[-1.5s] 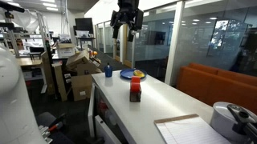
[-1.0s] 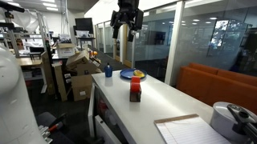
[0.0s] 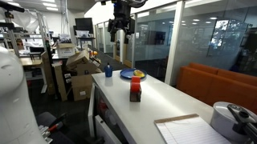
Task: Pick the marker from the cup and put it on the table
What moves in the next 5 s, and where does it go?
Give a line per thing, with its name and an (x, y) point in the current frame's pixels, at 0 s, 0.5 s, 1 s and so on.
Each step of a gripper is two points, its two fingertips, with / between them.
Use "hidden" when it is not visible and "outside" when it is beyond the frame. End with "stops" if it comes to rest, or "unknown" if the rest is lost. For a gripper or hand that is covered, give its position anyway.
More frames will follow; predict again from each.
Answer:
gripper: (126, 44)/(114, 42) (118, 46)/(106, 44) (111, 51)/(100, 50) (103, 53)/(92, 52) (102, 52)/(92, 51) (102, 52)/(92, 51) (104, 55)/(94, 54) (106, 59)/(97, 58) (107, 57)/(98, 56) (112, 60)/(103, 59) (113, 60)/(104, 59)

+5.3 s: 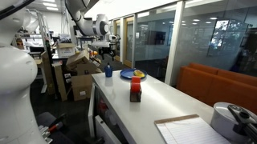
white marker with black cap: (108, 70) (108, 70) (108, 70) (108, 70) (108, 70) (108, 70) (109, 67) (112, 61) (117, 55) (124, 60) (126, 68)
gripper: (113, 60)/(104, 60) (114, 62)/(105, 61) (113, 63)/(104, 63) (113, 64)/(104, 63) (112, 65)/(105, 64) (110, 65)/(108, 65) (110, 64)/(108, 64) (113, 55)/(111, 55) (119, 50)/(117, 50) (127, 55)/(126, 55) (130, 64)/(128, 64)

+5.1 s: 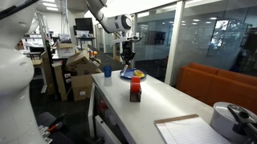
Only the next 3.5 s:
white marker with black cap: (125, 69) (122, 74) (120, 78) (119, 81) (119, 82) (118, 84) stops
gripper: (129, 66)/(127, 66) (126, 71)/(124, 71) (124, 76)/(123, 76) (123, 79)/(121, 79) (123, 79)/(121, 79) (126, 78)/(119, 78) (126, 66)/(117, 65) (124, 53)/(115, 52)

